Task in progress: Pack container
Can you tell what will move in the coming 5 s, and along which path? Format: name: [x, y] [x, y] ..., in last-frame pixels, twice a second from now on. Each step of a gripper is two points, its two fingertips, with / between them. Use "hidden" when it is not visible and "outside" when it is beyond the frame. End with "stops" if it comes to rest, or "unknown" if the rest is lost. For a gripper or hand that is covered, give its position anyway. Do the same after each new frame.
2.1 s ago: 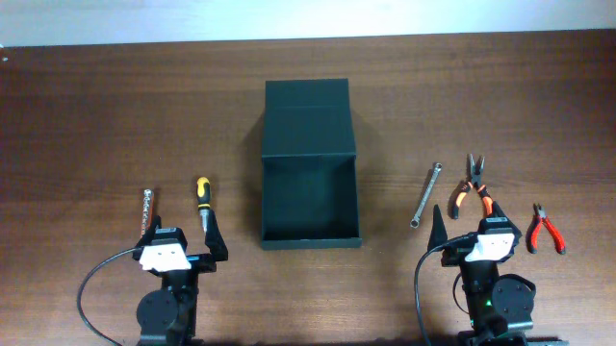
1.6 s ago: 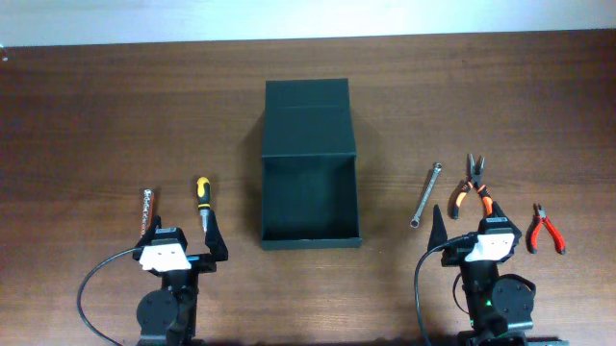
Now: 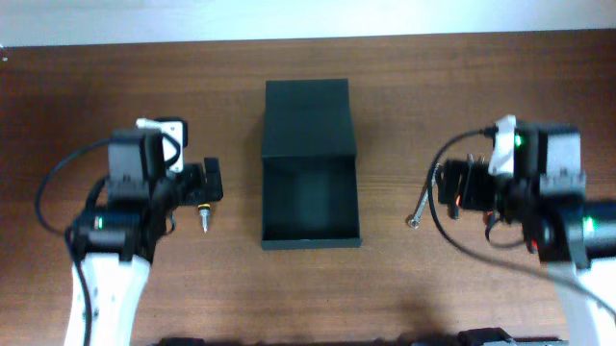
silver wrench: [426, 195] [426, 195] [426, 195] [426, 195] [426, 195] [425, 197] [410, 173] [353, 167] [310, 204] [312, 215] [312, 215]
robot's left gripper: [162, 170]/[216, 167] [170, 169]/[222, 167] [171, 172]/[223, 169] [171, 172]/[223, 169] [171, 172]/[223, 170] [171, 173]/[223, 170] [169, 173]/[221, 170] [138, 182]/[189, 170] stops
robot's right gripper: [439, 175]/[492, 181] [410, 181]/[455, 191] [403, 180]/[445, 189] [403, 184]/[444, 193] [417, 188]/[435, 192] [425, 190]/[425, 190] [427, 167]/[428, 167] [312, 177]/[313, 177] [307, 207]/[308, 204] [320, 174]/[336, 151] [506, 136]/[555, 155]

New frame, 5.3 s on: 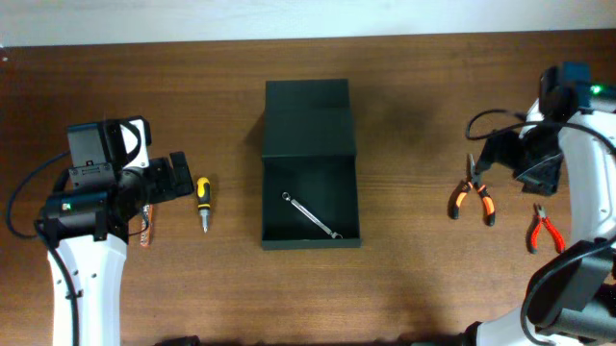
orange and black long-nose pliers: [474, 190] [474, 190] [474, 190] [473, 190] [472, 190] [470, 185] hidden hidden [310, 201] [315, 208] [315, 208]
robot's left gripper: [134, 181]/[186, 168] [134, 181]/[186, 168] [134, 181]/[186, 168] [134, 181]/[186, 168] [134, 181]/[186, 169] [134, 181]/[186, 169] [134, 181]/[186, 169] [118, 184]/[172, 168] stops
robot's right gripper: [478, 170]/[519, 189] [454, 198]/[492, 215] [427, 184]/[467, 197] [432, 180]/[474, 193] [444, 190]/[469, 199] [455, 193]/[456, 193] [442, 151]/[443, 151] [322, 177]/[323, 176] [326, 228]/[334, 212] [348, 145]/[382, 123] [539, 173]/[587, 194]

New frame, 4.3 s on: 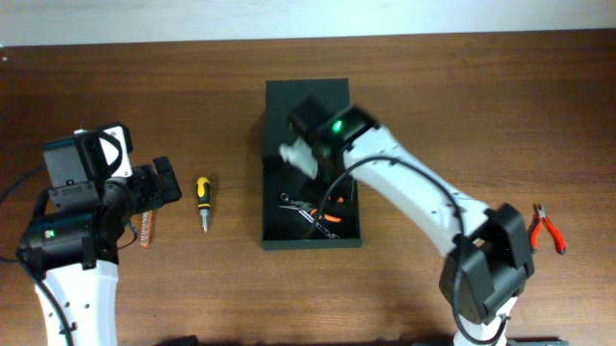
small red cutting pliers: [546, 230] [546, 230] [546, 230] [546, 230] [541, 227] [533, 222] [513, 206] [341, 133] [319, 175] [310, 193] [310, 193]
robot's left gripper: [117, 187]/[171, 171] [117, 187]/[171, 171] [117, 187]/[171, 171] [117, 187]/[171, 171] [117, 187]/[172, 171] [118, 190]/[172, 174] [118, 190]/[172, 174] [114, 192]/[169, 176] [115, 195]/[170, 178] [118, 203]/[174, 191] [158, 211]/[208, 205]
robot's right gripper: [320, 202]/[340, 176] [514, 133]/[564, 148] [524, 212]/[566, 236] [508, 219]/[547, 242] [509, 215]/[535, 230] [520, 221]/[523, 223] [497, 207]/[497, 207] [335, 156]/[335, 156] [309, 200]/[309, 199] [295, 174]/[319, 136] [460, 80]/[514, 78]

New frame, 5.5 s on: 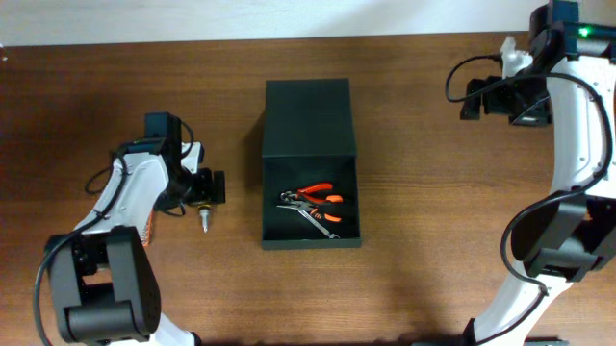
yellow and black screwdriver: [203, 204] [202, 203] [202, 202] [208, 189] [264, 152] [315, 192] [304, 199] [298, 199] stops
robot's left gripper: [181, 203]/[224, 197] [181, 214]/[223, 209] [193, 210]/[211, 208] [199, 208]/[208, 207] [266, 141]/[276, 147] [311, 195]/[315, 203] [286, 153]/[313, 190] [88, 155]/[154, 151] [116, 208]/[165, 201] [134, 223]/[178, 216] [134, 224]/[175, 216]

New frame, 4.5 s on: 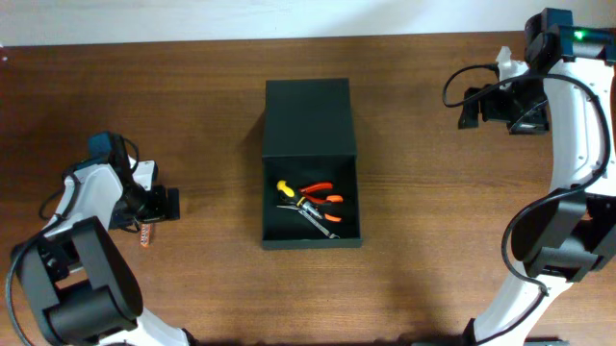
orange bit holder strip: [146, 217] [148, 217] [149, 217] [150, 216] [224, 160] [299, 151] [316, 171] stops
robot's left gripper: [134, 223]/[178, 216] [134, 224]/[175, 216] [146, 222]/[162, 219] [151, 221]/[155, 220] [190, 122]/[194, 123] [320, 152]/[322, 157] [308, 167]/[317, 195] [297, 117]/[299, 120] [250, 113]/[250, 113] [263, 139]/[263, 139] [268, 138]/[268, 138]
robot's right gripper: [460, 126]/[507, 131] [460, 126]/[507, 132] [460, 128]/[507, 133] [460, 130]/[507, 136] [460, 130]/[507, 136] [478, 127]/[524, 137] [478, 126]/[523, 137] [478, 131]/[478, 131] [402, 144]/[402, 144] [379, 143]/[379, 143] [347, 144]/[348, 145]

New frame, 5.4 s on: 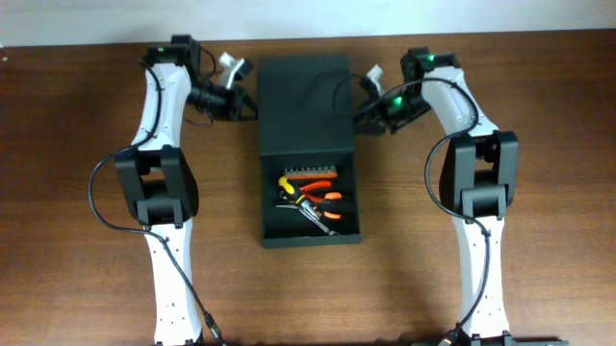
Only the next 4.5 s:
dark green box with hinged lid: [308, 152] [311, 140] [311, 168] [311, 193] [309, 193] stops
robot's left gripper: [265, 112]/[265, 112] [276, 84]/[276, 84] [299, 71]/[299, 71] [236, 114]/[236, 114] [175, 110]/[175, 110] [175, 110]/[175, 110] [160, 107]/[160, 107] [130, 107]/[130, 107] [130, 107]/[130, 107] [144, 106]/[144, 106]
robot's right gripper: [343, 127]/[343, 127] [354, 104]/[355, 104] [370, 86]/[372, 87] [408, 153]/[415, 153] [385, 185]/[392, 184] [360, 155]/[367, 153] [381, 121]/[388, 120] [318, 165]/[324, 161] [323, 200]/[328, 196] [405, 111]/[413, 109]

